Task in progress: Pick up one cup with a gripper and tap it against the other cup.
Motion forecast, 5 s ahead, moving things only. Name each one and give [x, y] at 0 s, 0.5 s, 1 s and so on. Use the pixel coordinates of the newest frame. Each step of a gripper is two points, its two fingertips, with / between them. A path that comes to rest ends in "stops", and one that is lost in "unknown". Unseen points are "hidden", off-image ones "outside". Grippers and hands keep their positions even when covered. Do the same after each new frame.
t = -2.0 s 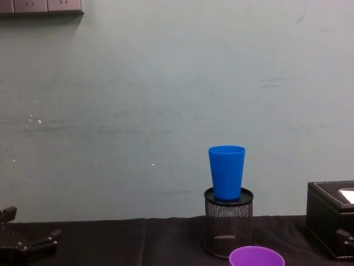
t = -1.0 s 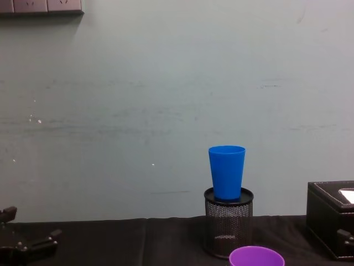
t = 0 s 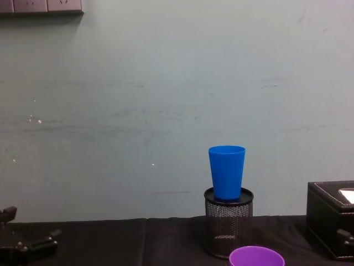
purple plastic cup: [256, 264] [256, 264] [256, 264] [256, 264] [256, 264] [256, 264] [256, 261] [255, 250] [243, 192] [240, 183] [240, 183]
robot's right gripper: [341, 236]/outside [341, 236]/outside [347, 251]/outside outside/[320, 264] outside/[272, 262] outside/[257, 255] outside/[255, 257] [231, 252]/[253, 235] [219, 179]/[242, 170] [216, 171]/[238, 161] [217, 171]/[239, 160]

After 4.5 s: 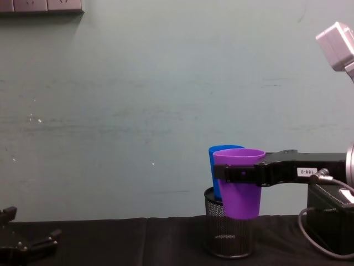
purple plastic cup: [240, 183] [240, 183] [241, 182] [241, 182] [241, 182] [241, 182] [241, 182] [239, 181] [238, 175] [236, 170] [235, 163]
robot's right gripper: [216, 171]/[238, 161] [217, 171]/[239, 160] [217, 170]/[239, 160] [217, 171]/[239, 160] [217, 171]/[239, 160] [217, 171]/[239, 160] [217, 171]/[239, 160] [215, 171]/[238, 161] [219, 164]/[242, 156] [216, 159]/[239, 153] [214, 152]/[237, 146]

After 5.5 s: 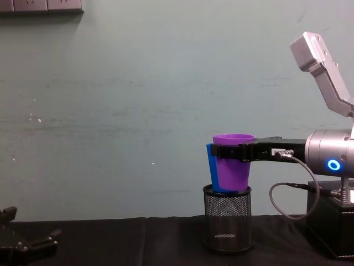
purple plastic cup: [233, 162] [233, 162] [233, 162] [233, 162] [233, 162] [233, 162] [233, 162] [233, 162] [235, 165] [245, 193] [252, 232]
robot's right gripper: [213, 150]/[236, 144] [213, 150]/[235, 145] [213, 150]/[235, 145] [213, 150]/[236, 145] [213, 150]/[235, 145] [213, 150]/[235, 145] [213, 150]/[235, 145] [213, 150]/[235, 145] [214, 154]/[237, 147] [219, 175]/[244, 166] [228, 229]/[255, 213]

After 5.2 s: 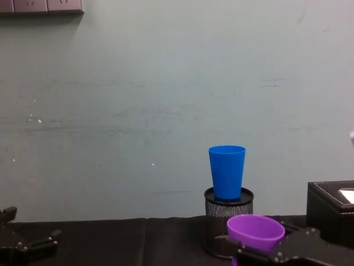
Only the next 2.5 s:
purple plastic cup: [254, 248] [251, 258] [250, 262] stops
robot's right gripper: [228, 245]/[255, 227] [225, 265]/[252, 246] [223, 265]/[254, 244] [220, 262]/[256, 236] [234, 186]/[273, 167] [299, 206]/[343, 197]

